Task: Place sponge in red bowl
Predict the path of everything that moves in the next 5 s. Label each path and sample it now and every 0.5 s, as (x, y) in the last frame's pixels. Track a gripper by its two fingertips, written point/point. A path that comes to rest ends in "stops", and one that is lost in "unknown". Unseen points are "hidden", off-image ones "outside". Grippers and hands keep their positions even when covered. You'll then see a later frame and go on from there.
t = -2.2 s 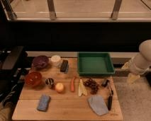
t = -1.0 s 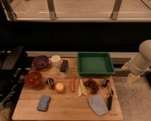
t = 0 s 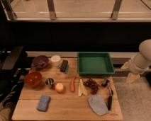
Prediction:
robot's right gripper: (129, 83)/(123, 69) (116, 81)/(108, 68) (103, 81)/(94, 69) (89, 85)/(79, 74) (75, 93)/(64, 83) (74, 96)/(62, 85) (74, 96)/(61, 85) (63, 95)/(51, 86) (54, 97)/(42, 88) (48, 100)/(37, 92) (51, 102)/(40, 93)

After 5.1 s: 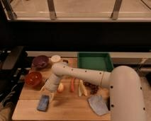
blue sponge: (44, 103) (44, 103) (43, 103) (42, 103) (42, 103) (39, 96) (46, 96) (49, 97) stops
robot's right gripper: (51, 102)/(40, 94) (51, 103)/(41, 95) (47, 103)/(41, 99) (44, 102)/(43, 101) (45, 101)/(44, 101) (43, 96)/(42, 95) (40, 84)/(39, 83) (40, 75)/(39, 74) (42, 84)/(33, 77) (49, 100)/(32, 92) (58, 104)/(42, 95)

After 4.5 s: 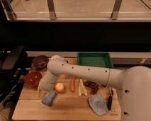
blue sponge: (49, 98) (49, 98) (49, 98) (49, 98) (48, 99) (48, 99) (44, 96) (38, 90) (36, 83) (39, 83) (41, 82)
robot's right gripper: (49, 100)/(32, 92) (58, 104)/(42, 95) (57, 102)/(43, 93) (53, 102)/(40, 94) (48, 101)/(44, 98) (47, 99)/(46, 99) (44, 98)/(44, 97) (37, 91)/(36, 91) (33, 82)/(32, 81) (38, 84)/(37, 83) (40, 82)/(39, 81)

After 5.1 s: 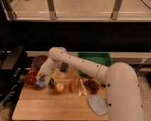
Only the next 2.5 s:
blue sponge: (42, 81) (38, 79) (34, 78) (32, 78) (33, 78) (34, 78)
robot's right gripper: (41, 81)/(40, 80) (40, 78)/(39, 78) (33, 79)/(30, 77) (37, 82)/(25, 74) (39, 80)/(25, 71) (39, 80)/(25, 71)

